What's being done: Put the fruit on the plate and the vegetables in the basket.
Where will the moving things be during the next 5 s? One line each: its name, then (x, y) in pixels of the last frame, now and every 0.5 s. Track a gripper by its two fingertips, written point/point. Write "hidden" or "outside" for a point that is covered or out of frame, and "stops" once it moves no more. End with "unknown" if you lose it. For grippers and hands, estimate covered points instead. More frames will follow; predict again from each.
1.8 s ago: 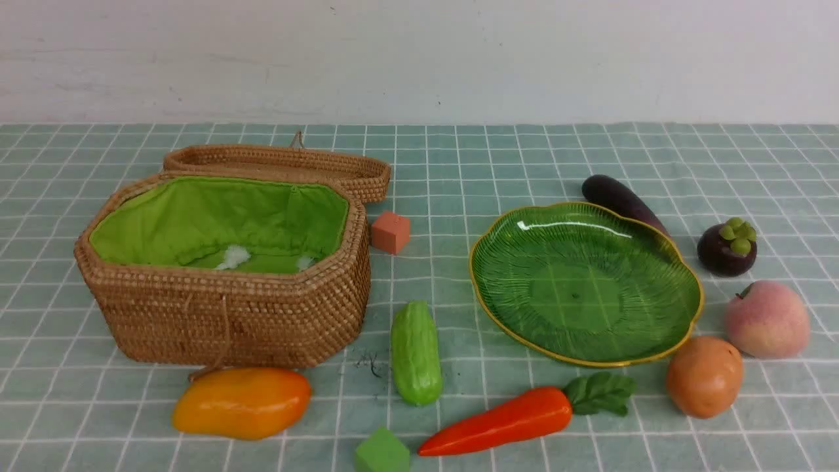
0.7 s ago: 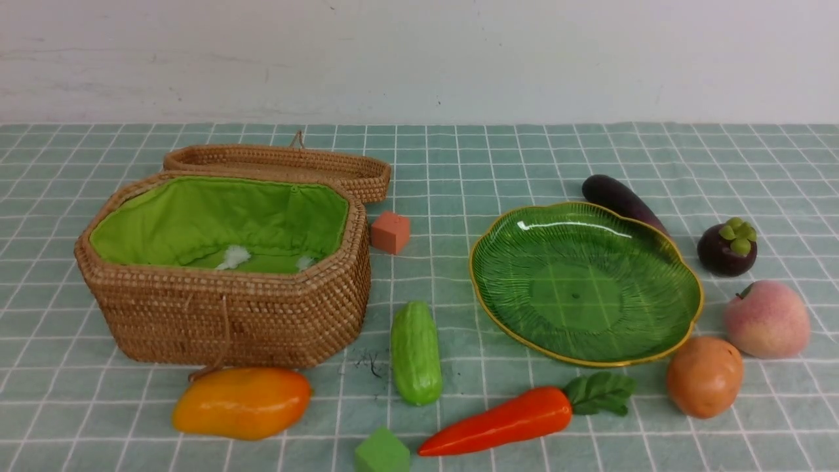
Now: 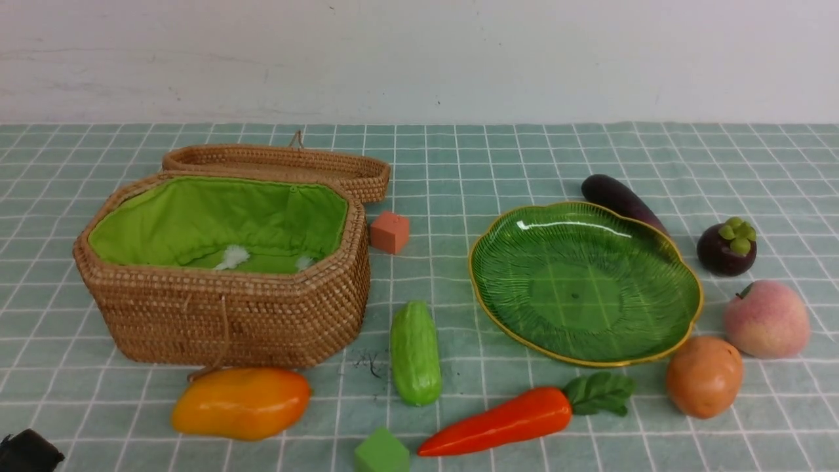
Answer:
orange mango: (243, 403) (243, 403) (243, 403) (243, 403) (243, 403) (251, 412) (253, 427) (248, 451) (391, 367) (535, 283) (617, 256)
robot's left gripper: (40, 451)/(42, 449) outside (195, 467)/(195, 467) (233, 371)/(250, 431) (254, 370)/(263, 432) (264, 379)/(271, 441) (278, 399)/(280, 466) (273, 428)/outside (331, 332)/(356, 394) (559, 239)/(597, 281) (577, 237)/(626, 284)

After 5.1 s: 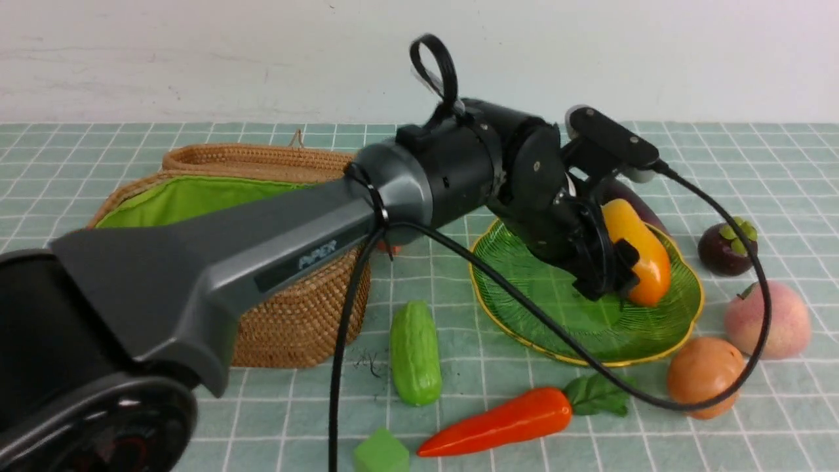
orange mango: (634, 253) (620, 253) (606, 253) stops
green cucumber: (416, 353) (416, 353) (415, 353) (407, 350) (323, 266) (239, 182) (225, 213) (243, 267) (243, 267) hidden hidden
carrot with green leaves: (527, 416) (527, 416) (527, 416) (527, 416) (527, 416) (527, 416) (527, 416) (527, 416) (527, 415) (504, 376) (416, 230)
robot's left gripper: (567, 241)/(617, 282) (479, 264)/(488, 268) (402, 309)/(458, 334) (392, 340)/(437, 362) (409, 297)/(458, 328) (233, 152)/(262, 202) (209, 165)/(229, 216) (297, 213)/(323, 236) (457, 404)/(484, 446) (460, 425)/(471, 449) (422, 287)/(427, 319)

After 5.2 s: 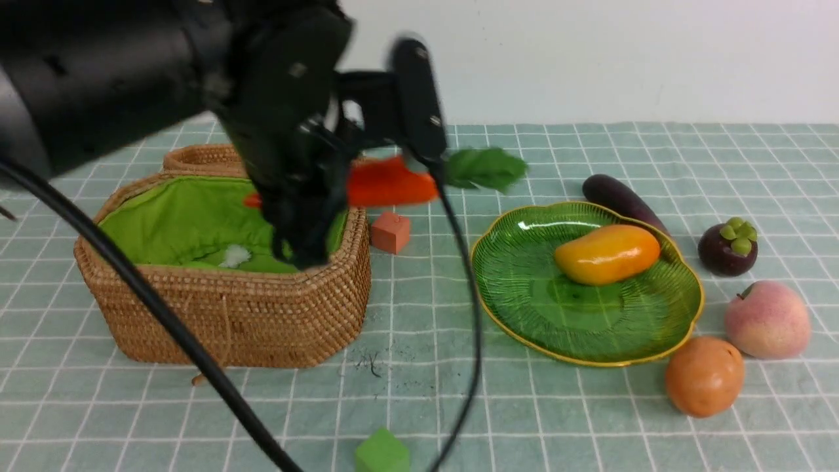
carrot with green leaves: (387, 181) (334, 214) (282, 248) (271, 254) stops
orange-brown potato: (704, 376) (704, 376) (704, 376) (704, 376) (704, 376) (706, 375) (707, 378) (708, 383) (709, 381) (658, 324) (594, 253)
robot's left gripper: (315, 187)/(321, 219) (189, 176)/(199, 208) (201, 178)/(246, 220) (351, 215)/(351, 215) (272, 454)/(272, 454) (255, 465)/(255, 465) (261, 460)/(261, 460) (259, 452)/(259, 452) (257, 445)/(257, 445) (260, 440)/(260, 440) (258, 426)/(258, 427)
robot's right gripper: outside outside outside (828, 378)/outside (712, 365)/(776, 380) (688, 347)/(753, 372) (677, 352)/(741, 375) (681, 361)/(746, 379) (683, 367)/(749, 389) (679, 377)/(744, 392) (718, 374)/(789, 381)

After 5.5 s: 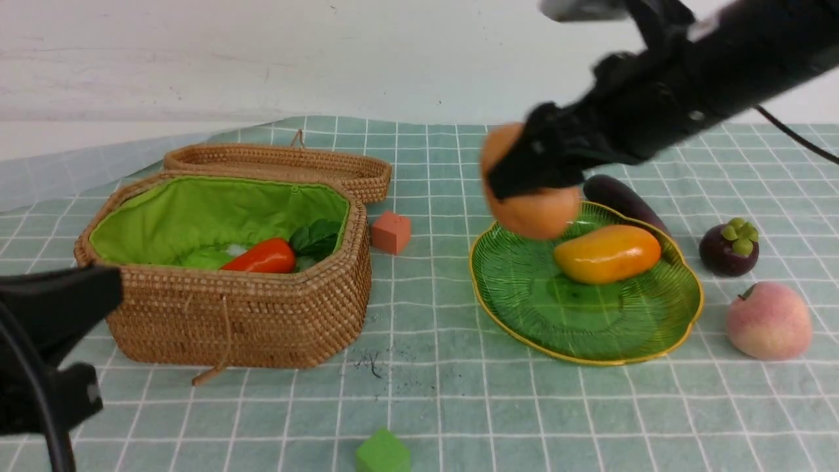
carrot with green leaves: (271, 254) (271, 254) (271, 254) (267, 249) (261, 241) stops
orange-brown potato: (530, 182) (406, 208) (282, 235) (275, 249) (298, 260) stops
pink peach: (768, 321) (768, 321) (768, 321) (768, 321) (768, 321) (768, 322) (767, 322) (767, 324) (767, 329) (766, 334) (759, 335)
robot's left gripper: (107, 279)/(108, 280) (68, 269)/(69, 269) (84, 277)/(85, 277) (118, 295)/(119, 295) (142, 320)/(143, 321) (196, 367)/(197, 369) (201, 367)/(203, 368) (206, 374)/(207, 375) stops
robot's right gripper: (485, 182)/(535, 164) (219, 172)/(268, 142) (227, 204)/(280, 170) (300, 162)/(323, 147) (437, 157)/(441, 154) (761, 235)/(767, 235) (752, 286)/(825, 307) (743, 299)/(805, 322) (741, 304)/(800, 321) (753, 302)/(803, 314) (757, 306)/(795, 315)

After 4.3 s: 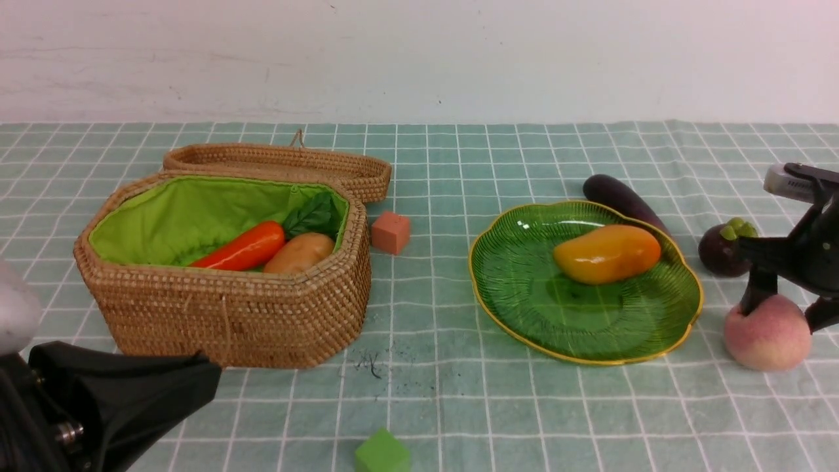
pink peach: (767, 332) (766, 337) (750, 333) (741, 333) (736, 335) (735, 336) (756, 339) (770, 341) (764, 340) (756, 338) (749, 336)
robot's left gripper: (206, 375)/(207, 375) (206, 374)/(207, 374) (206, 373)/(207, 374) (203, 367)/(204, 368) (204, 361)/(205, 362) (211, 354)/(212, 355) stops
robot's right gripper: (745, 307)/(802, 321) (761, 306)/(799, 314) (739, 298)/(809, 318) (732, 307)/(798, 333) (714, 321)/(776, 349) (711, 326)/(771, 345) (738, 322)/(794, 332) (759, 319)/(805, 325) (742, 309)/(812, 322) (745, 308)/(801, 298) (774, 325)/(807, 292)

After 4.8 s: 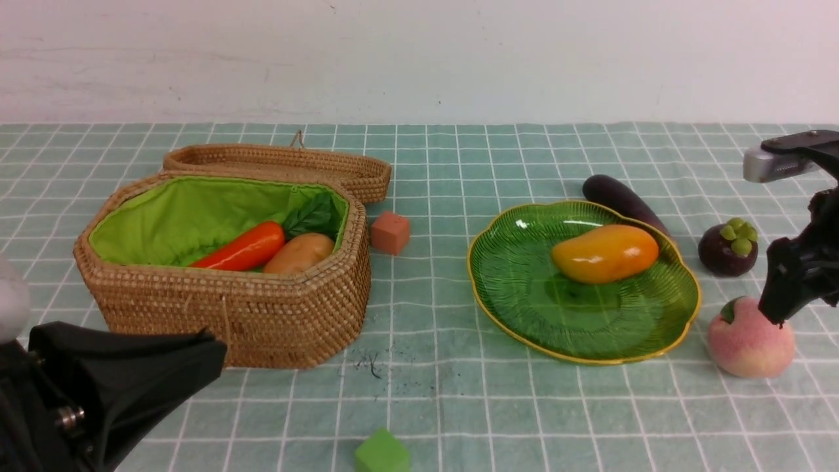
pink peach: (751, 337) (745, 334) (739, 332) (738, 332) (739, 332) (764, 326) (639, 286) (575, 291) (578, 301) (567, 295) (575, 288)
robot's left gripper: (212, 352)/(213, 353) (212, 355)/(213, 356) (214, 354)/(215, 355) (214, 354)/(215, 355) (214, 354)/(215, 355) (215, 357)/(217, 358) (216, 354)/(218, 356) (215, 352)/(218, 355) (222, 345)/(224, 347) (239, 327)/(241, 329) (239, 327)/(241, 329)
robot's right gripper: (767, 314)/(816, 295) (760, 335)/(783, 297) (725, 339)/(741, 300) (715, 337)/(735, 300) (721, 333)/(745, 300) (744, 324)/(769, 290) (609, 245)/(643, 227) (583, 255)/(630, 236) (737, 212)/(780, 213) (714, 219)/(779, 228) (707, 247)/(759, 254)

